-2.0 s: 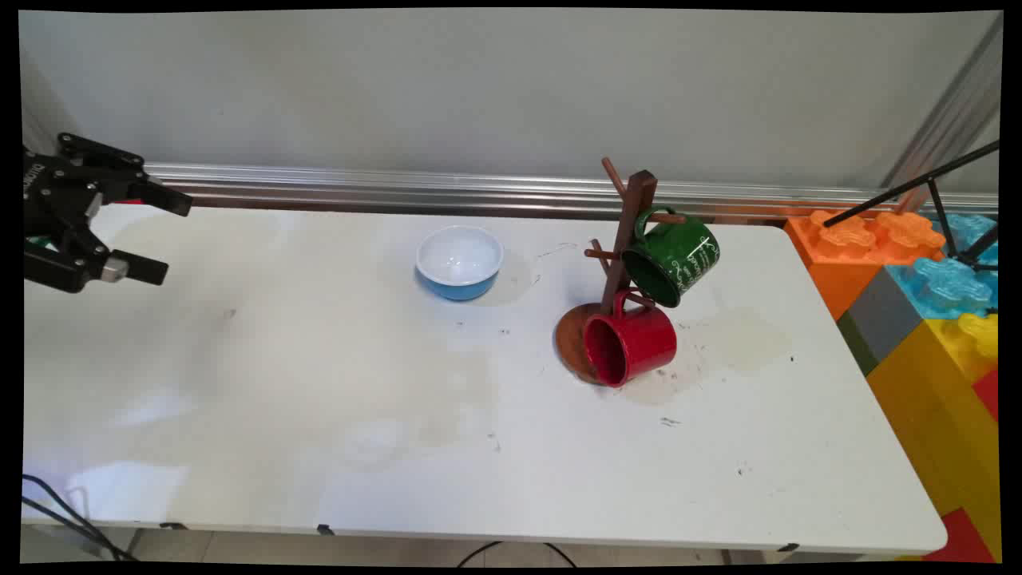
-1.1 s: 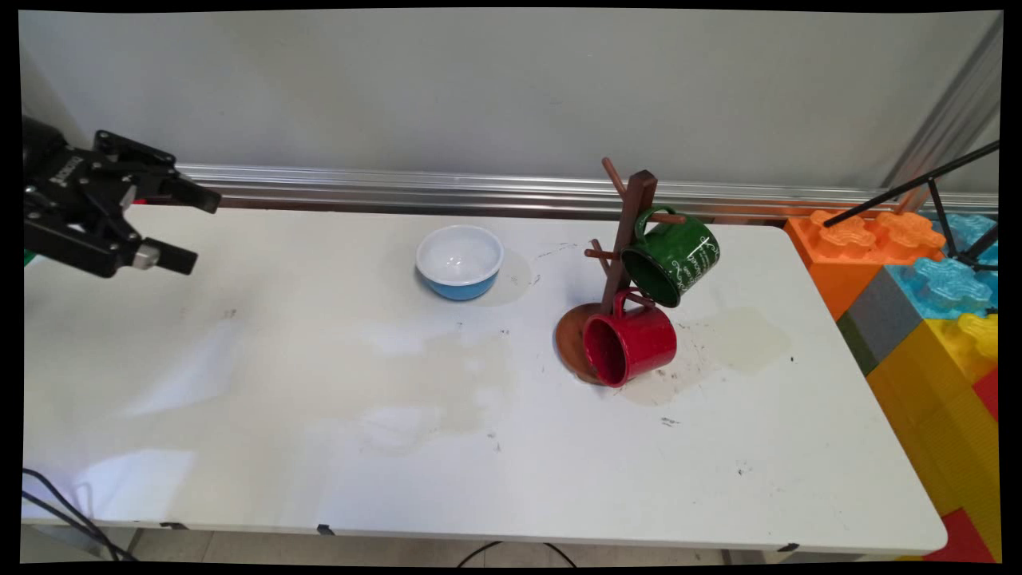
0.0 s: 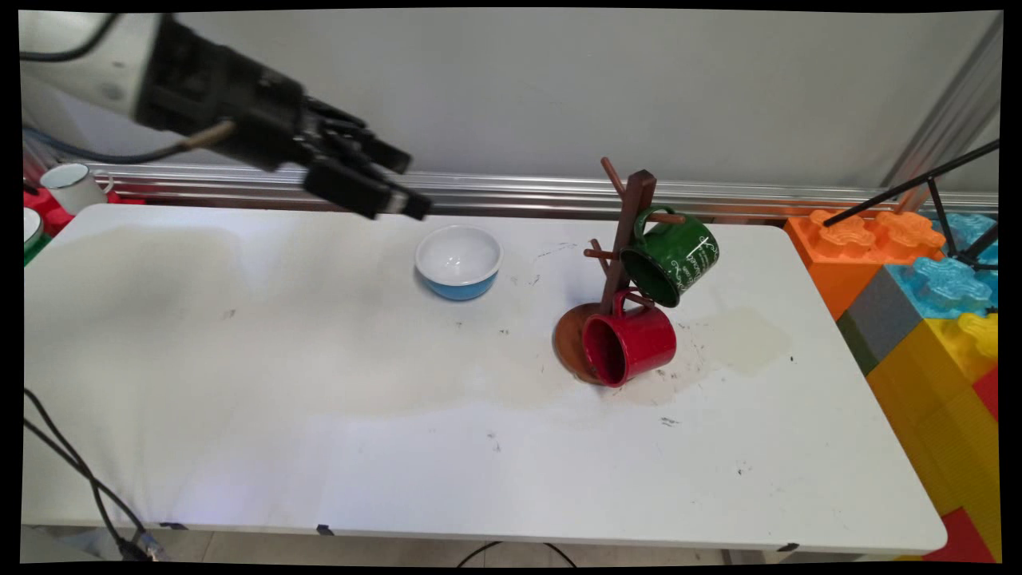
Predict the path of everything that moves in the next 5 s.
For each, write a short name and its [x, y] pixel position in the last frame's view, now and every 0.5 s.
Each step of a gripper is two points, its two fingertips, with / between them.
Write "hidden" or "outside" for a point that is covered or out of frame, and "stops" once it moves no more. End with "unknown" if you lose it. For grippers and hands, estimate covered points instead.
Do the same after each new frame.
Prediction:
robot gripper: [428, 208]/[409, 161] [525, 224]/[491, 180] [591, 256]/[549, 216] [634, 283]/[590, 246] [664, 297]/[619, 263] [678, 305]/[636, 271] [693, 309]/[654, 278] [701, 306]/[661, 275] [709, 303]/[667, 272] stops

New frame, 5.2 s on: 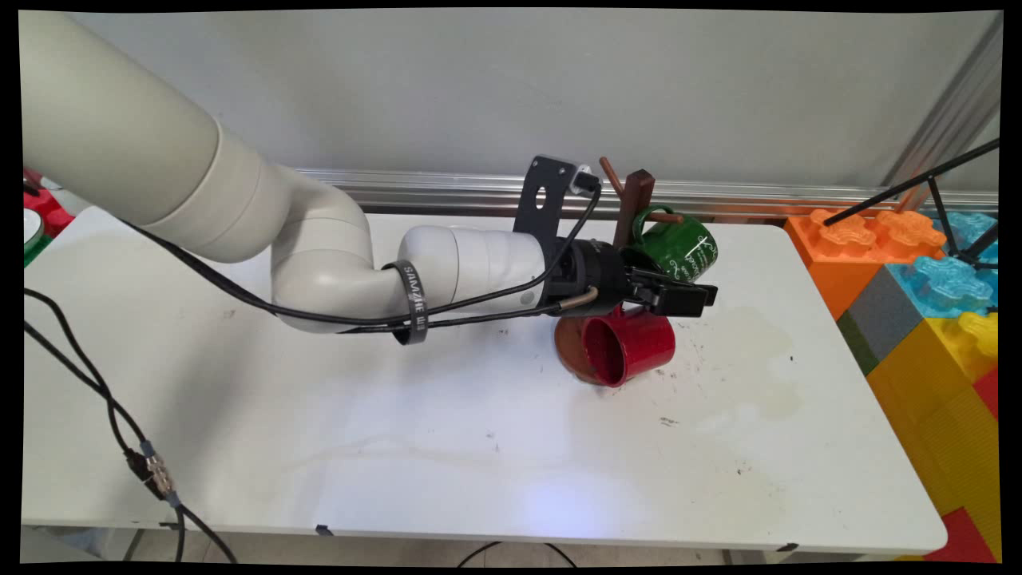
green mug: [672, 257] [672, 255] [671, 251] [681, 246] [694, 248] [708, 255] [704, 255] [697, 253] [680, 243] [643, 229] [582, 234]
robot gripper: [714, 295]/[672, 267] [699, 285]/[682, 271] [694, 279]/[683, 270] [703, 274]/[694, 266] [719, 276]/[710, 268] [735, 282]/[726, 274] [730, 284]/[721, 276] [722, 285]/[713, 276] [702, 278]/[693, 269] [657, 267]/[651, 257] [586, 274]/[583, 264]

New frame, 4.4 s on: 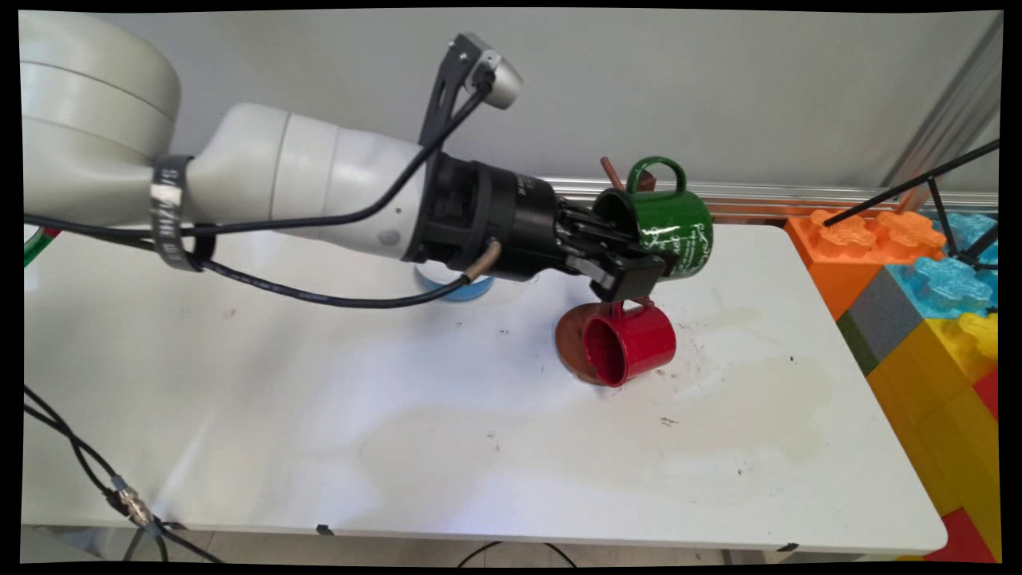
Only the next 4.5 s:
green mug: [655, 228] [594, 233] [534, 238] [483, 250] [438, 268] [394, 286] [394, 301] [405, 317] [417, 332] [418, 338]
robot gripper: [671, 265]/[664, 256] [600, 272]/[596, 263] [530, 280]/[529, 270] [473, 289]/[474, 280] [426, 300]/[428, 291] [378, 311]/[381, 303] [380, 323]/[383, 315] [393, 335]/[396, 327] [407, 347]/[409, 339] [414, 364]/[413, 330]

